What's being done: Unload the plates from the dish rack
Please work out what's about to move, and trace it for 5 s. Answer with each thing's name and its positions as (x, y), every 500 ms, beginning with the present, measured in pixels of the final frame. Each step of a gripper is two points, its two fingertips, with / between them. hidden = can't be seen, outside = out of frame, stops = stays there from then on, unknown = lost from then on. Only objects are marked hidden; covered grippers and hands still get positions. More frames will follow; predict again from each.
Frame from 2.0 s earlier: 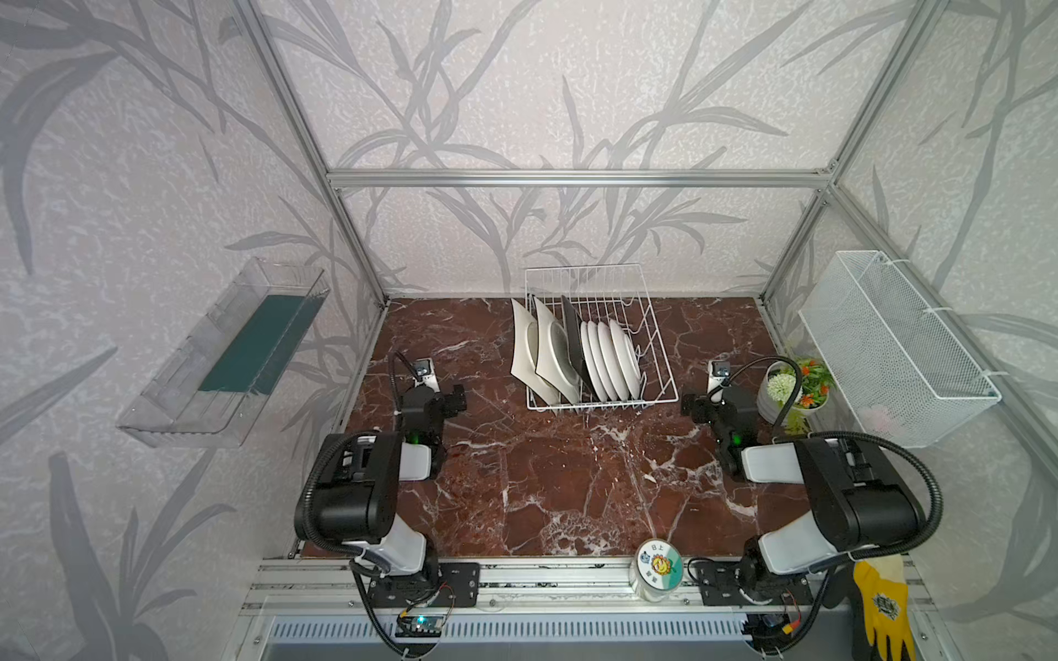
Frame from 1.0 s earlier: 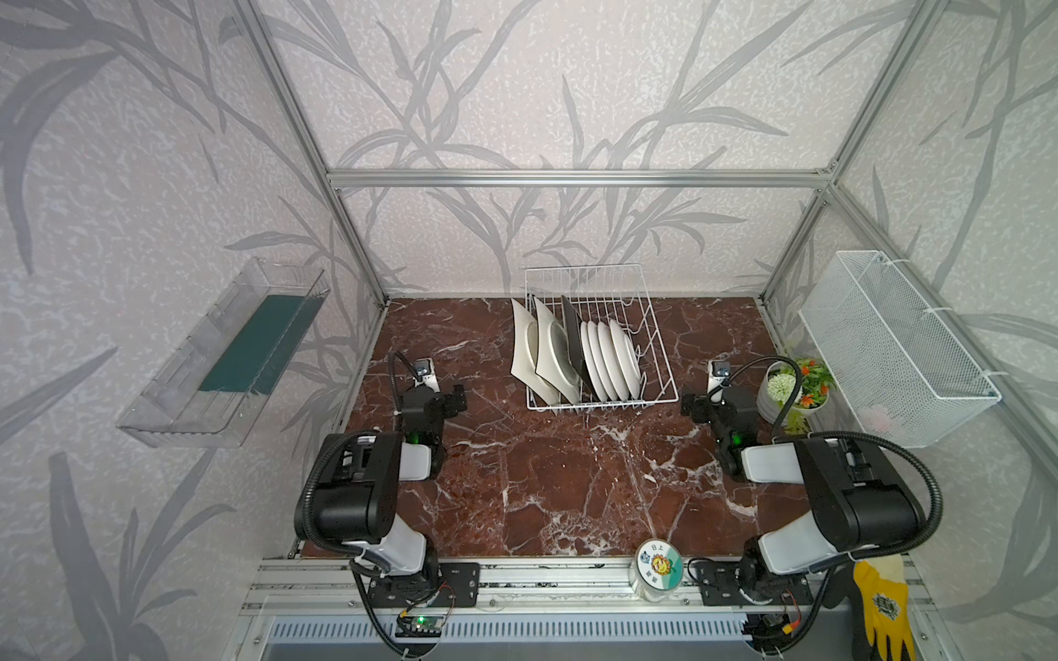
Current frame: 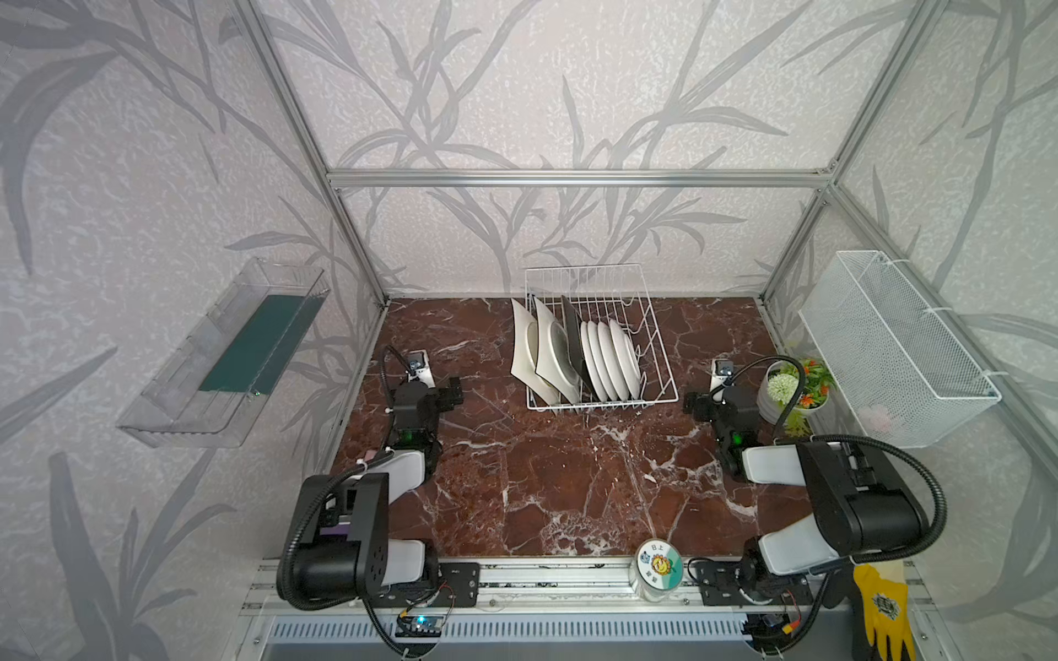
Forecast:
robot's left gripper: (410, 377)/(451, 372) (412, 369)/(454, 364) (409, 343)/(452, 338) (432, 317)/(473, 313) (460, 322)/(499, 316) (490, 345)/(519, 340) (511, 344)/(534, 340) (518, 350)/(532, 347) (527, 349)/(533, 347) stops
robot's right gripper: (689, 384)/(731, 384) (690, 383)/(731, 384) (700, 364)/(744, 365) (688, 348)/(731, 346) (673, 351)/(710, 342) (665, 358)/(701, 350) (657, 367)/(694, 356) stops

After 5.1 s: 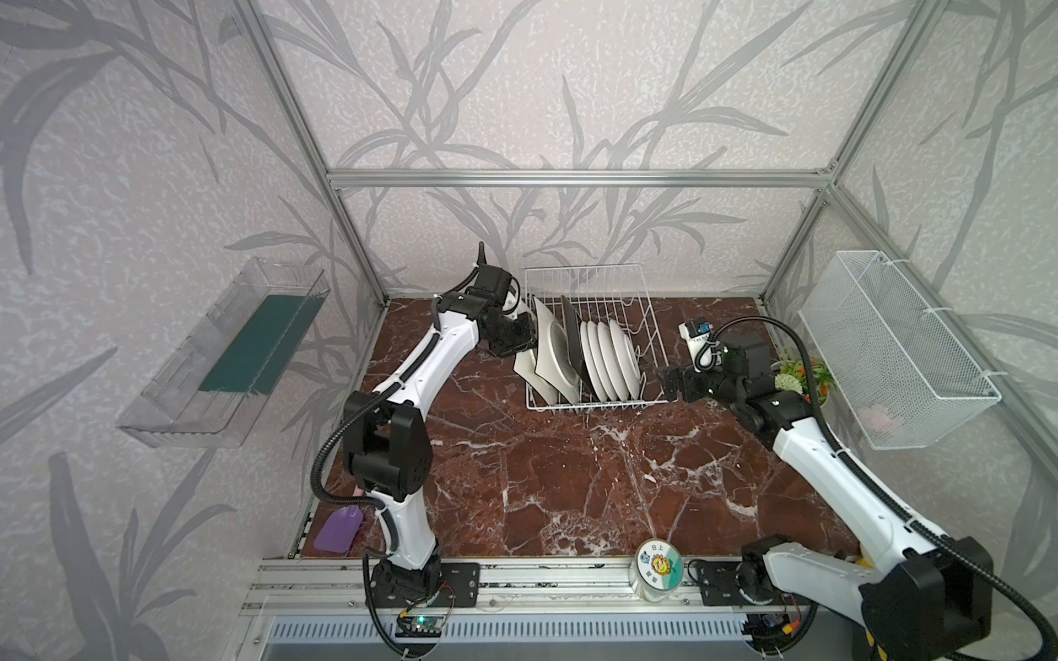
square white plate with black rim: (532, 350) (530, 349) (523, 342) (515, 329) (504, 318) (480, 305) (474, 293) (500, 298) (527, 309) (553, 313) (557, 314)
robot's left gripper: (532, 346)/(536, 344) (529, 343)/(533, 341) (522, 334)/(526, 332) (509, 323)/(513, 321) (501, 314)/(505, 312) (476, 301)/(481, 301) (474, 311)/(480, 312) (487, 316)/(491, 319) (515, 327)/(519, 332) (540, 335)/(542, 340) (546, 333)/(547, 338)
robot's right gripper: (654, 371)/(693, 357) (655, 368)/(694, 353) (655, 368)/(694, 353) (653, 368)/(692, 354) (652, 369)/(691, 355) (650, 359)/(689, 347) (643, 335)/(679, 328) (629, 321)/(658, 321) (619, 288)/(640, 302) (600, 286)/(615, 306) (584, 302)/(594, 316)

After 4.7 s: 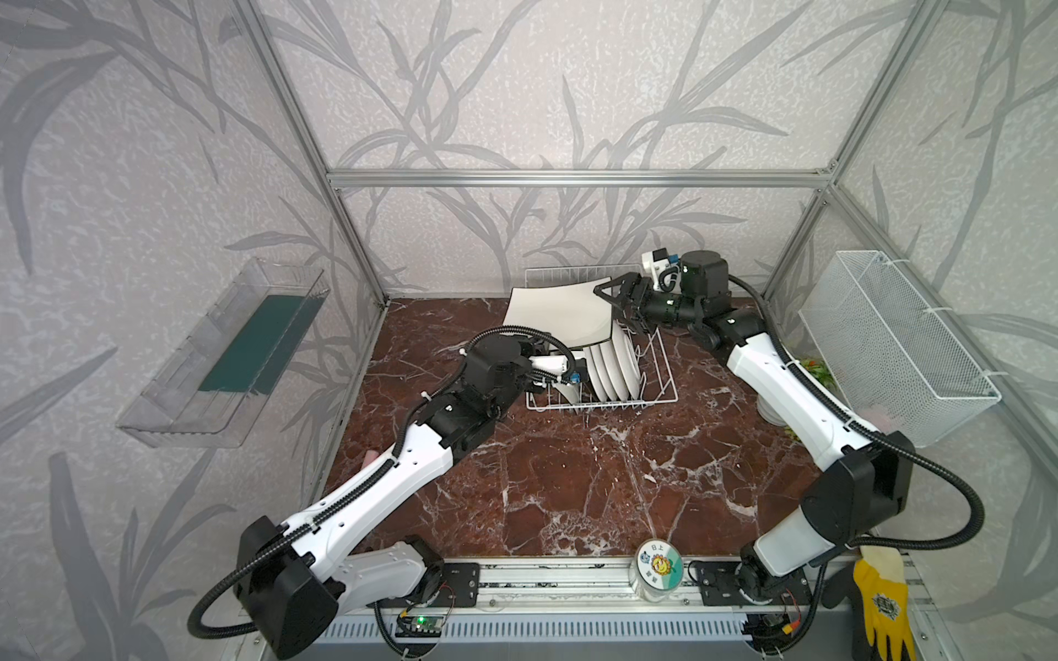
square white plate with black rim: (559, 314) (555, 314) (554, 312) (554, 311) (572, 299) (591, 292) (597, 294) (595, 291) (592, 288) (588, 289) (583, 290)
robot's left gripper: (546, 334)/(547, 339) (545, 333)/(546, 338) (545, 333)/(545, 337) (543, 320)/(547, 337) (536, 298)/(549, 334) (491, 295)/(524, 330) (458, 270)/(507, 292) (505, 307)/(540, 318) (531, 317)/(556, 319) (544, 304)/(559, 305) (547, 301)/(555, 301)
robot's right gripper: (594, 290)/(607, 309) (580, 308)/(587, 320) (580, 311)/(583, 316) (583, 309)/(584, 313) (600, 297)/(601, 302) (624, 287)/(625, 292) (627, 291)/(629, 295) (625, 294)/(626, 297) (621, 286)/(622, 289) (616, 285)/(616, 287) (610, 284)/(611, 287)

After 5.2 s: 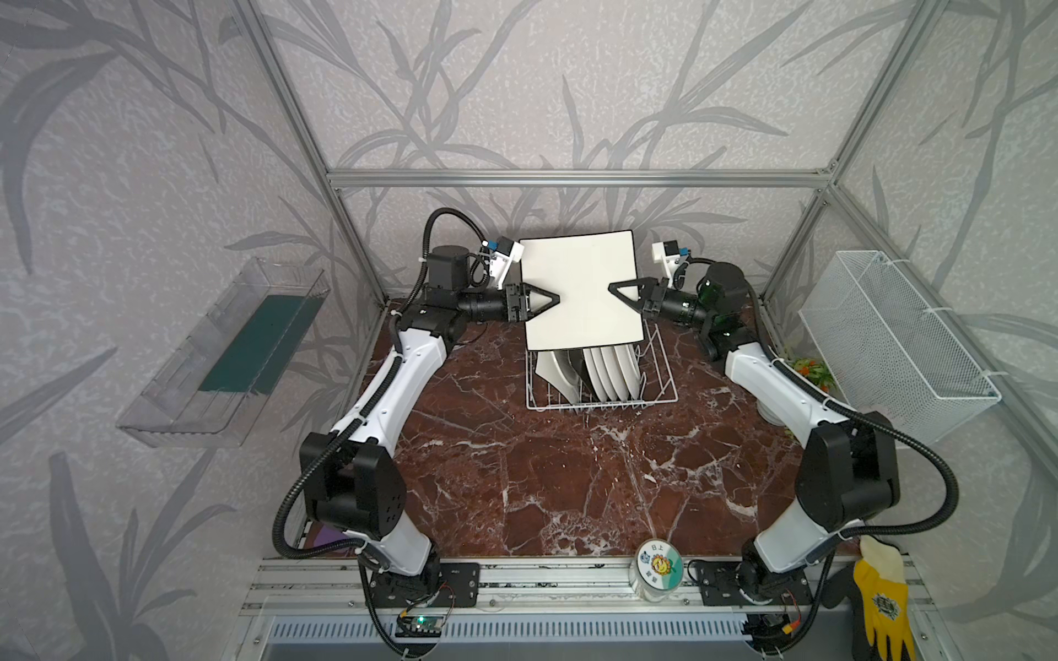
square white plate with black rim: (582, 291) (577, 294) (577, 294) (577, 295) (579, 301) (577, 302) (561, 298) (520, 283) (479, 285) (465, 304) (466, 329)
robot's left gripper: (547, 299)/(558, 299) (550, 301)/(557, 300) (549, 300)/(552, 300) (549, 301)/(552, 300) (552, 304)/(554, 304) (549, 305)/(552, 304) (538, 300)/(541, 299) (500, 282)/(503, 281) (456, 287)/(460, 286) (439, 308)/(444, 307) (444, 329)/(449, 328)
robot's right gripper: (609, 286)/(609, 288) (605, 287)/(605, 289) (603, 288)/(603, 290) (602, 291)/(603, 294) (603, 291)/(603, 296) (606, 286)/(608, 296) (612, 287)/(618, 300) (616, 302)/(629, 307) (611, 323)/(630, 320) (597, 347)/(621, 330) (597, 351)/(623, 329)

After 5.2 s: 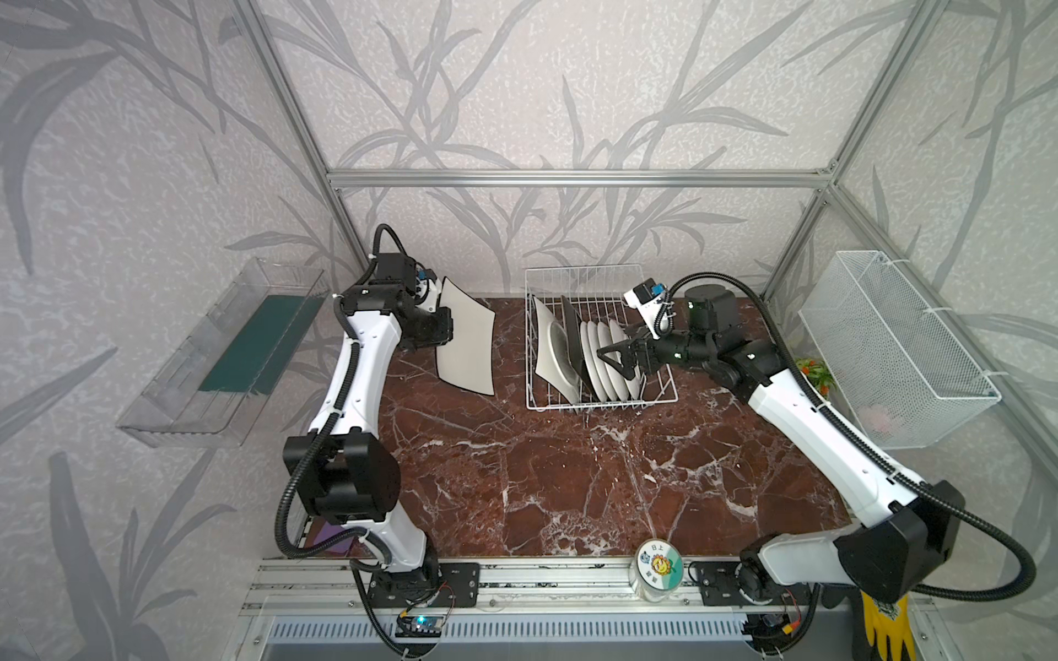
square white plate with black rim: (466, 339) (471, 347) (475, 354) (477, 355) (477, 355) (475, 356) (473, 359) (471, 363) (470, 369) stops
robot's left gripper: (446, 336)/(451, 336) (454, 345)/(458, 344) (460, 351)/(463, 350) (459, 350)/(462, 349) (459, 353)/(462, 351) (456, 354)/(459, 353) (449, 363)/(455, 359) (446, 368)/(454, 364) (440, 376)/(452, 369) (435, 379)/(450, 371) (428, 377)/(447, 367)

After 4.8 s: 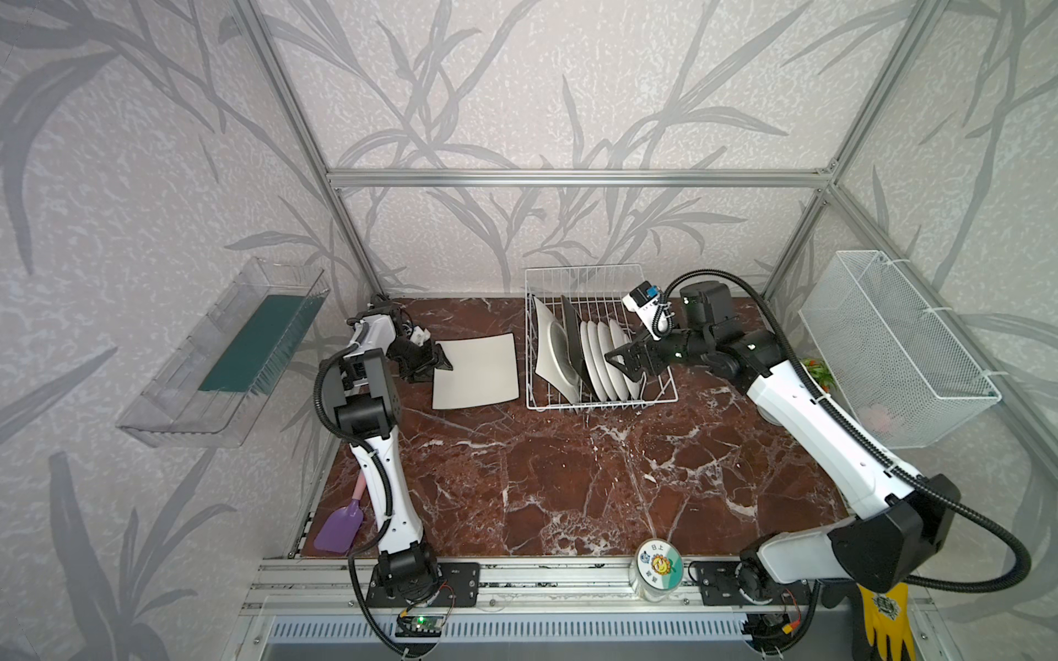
robot's left gripper: (433, 379)/(450, 369) (419, 367)/(444, 355) (445, 330)/(475, 323) (476, 330)/(511, 326) (507, 336)/(537, 332) (533, 341)/(555, 338) (542, 341)/(556, 339) (545, 344)/(557, 342) (549, 344)/(557, 342) stops

